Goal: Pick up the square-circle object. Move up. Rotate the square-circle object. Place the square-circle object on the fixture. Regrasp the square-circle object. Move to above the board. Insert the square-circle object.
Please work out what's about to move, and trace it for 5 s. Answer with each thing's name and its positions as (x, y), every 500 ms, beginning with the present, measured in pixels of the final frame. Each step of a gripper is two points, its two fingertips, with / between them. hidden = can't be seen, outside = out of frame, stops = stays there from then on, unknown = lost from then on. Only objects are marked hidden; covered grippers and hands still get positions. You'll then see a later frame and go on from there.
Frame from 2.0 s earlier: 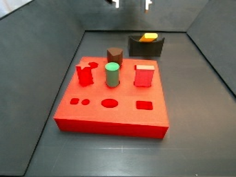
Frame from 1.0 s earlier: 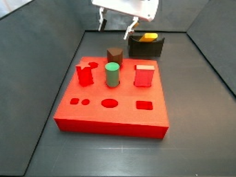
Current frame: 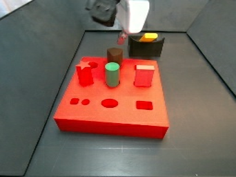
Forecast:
gripper: (121, 44)/(112, 29) (118, 44)/(116, 26) (121, 44)/(121, 25) (131, 44)/(131, 25) (139, 44)/(139, 25) (145, 44)/(144, 25) (149, 44)/(149, 25) stops

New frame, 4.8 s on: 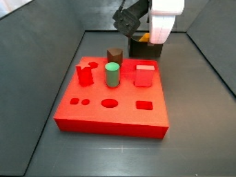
yellow two-pronged square-circle peg: (146, 41) (146, 41) (146, 41) (146, 41) (146, 37) (147, 17) (146, 0) (140, 0) (125, 0) (120, 0) (118, 0)
gripper: (151, 45)/(150, 25) (151, 45)/(150, 25) (151, 45)/(150, 25) (151, 45)/(150, 25) (151, 35)/(150, 24) (149, 16)/(149, 7) outside outside outside outside outside

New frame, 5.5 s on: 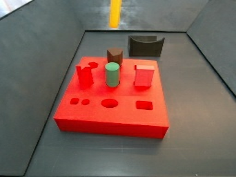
yellow two-pronged square-circle peg: (116, 0) (117, 0) (115, 6) (113, 16) (111, 24) (95, 38) (74, 54) (62, 65) (68, 69) (69, 75) (72, 83)
gripper: outside outside outside outside (122, 8)/(111, 2) (110, 23)/(107, 15) (75, 45)/(79, 34) (57, 59)/(64, 48) (65, 63)/(71, 52) (63, 70)/(70, 59) (72, 86)/(78, 73)

